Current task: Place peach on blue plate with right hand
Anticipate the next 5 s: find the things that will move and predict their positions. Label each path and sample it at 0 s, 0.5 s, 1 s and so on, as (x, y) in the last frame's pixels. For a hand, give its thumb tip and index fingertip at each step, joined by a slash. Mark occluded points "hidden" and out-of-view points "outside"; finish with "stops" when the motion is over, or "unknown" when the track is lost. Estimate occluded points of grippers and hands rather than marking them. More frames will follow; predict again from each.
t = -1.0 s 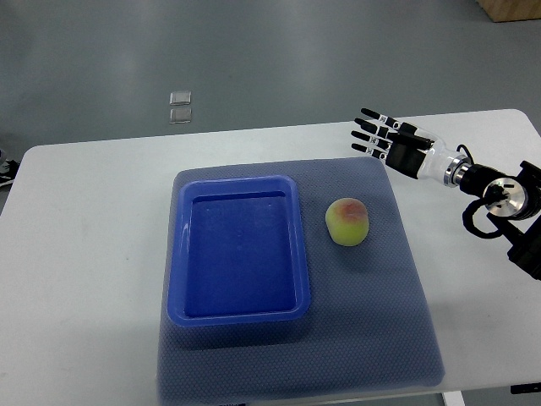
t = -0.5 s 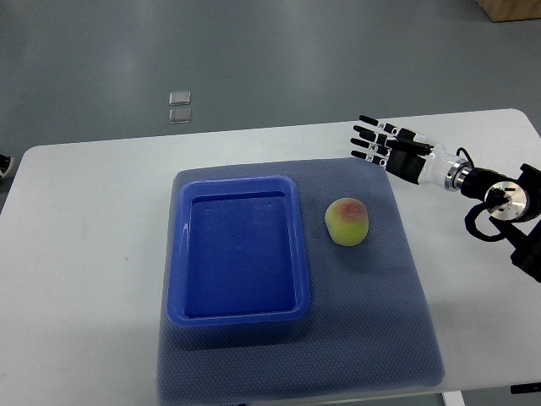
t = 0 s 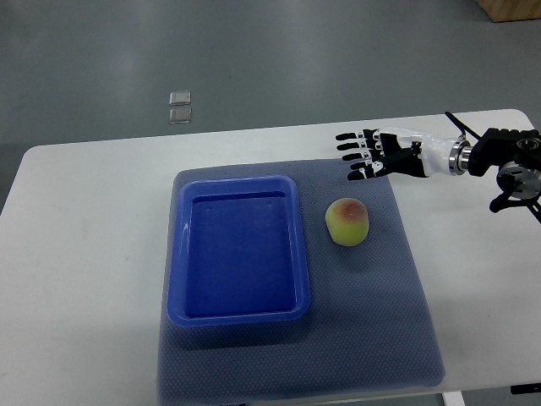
yellow-red peach: (347, 222) (347, 222) (347, 222) (347, 223) (347, 225) (340, 221) (289, 197) (242, 232) (237, 247) stops
right robot hand: (376, 157)/(336, 137) (374, 189)/(338, 155) (372, 220)/(340, 173) (363, 236)/(330, 191) (355, 249)/(322, 206) (344, 242)/(316, 206) (293, 219)/(265, 181) (253, 252)/(218, 212) (251, 255)/(212, 209) (258, 219)/(220, 178) (304, 161)/(261, 136)

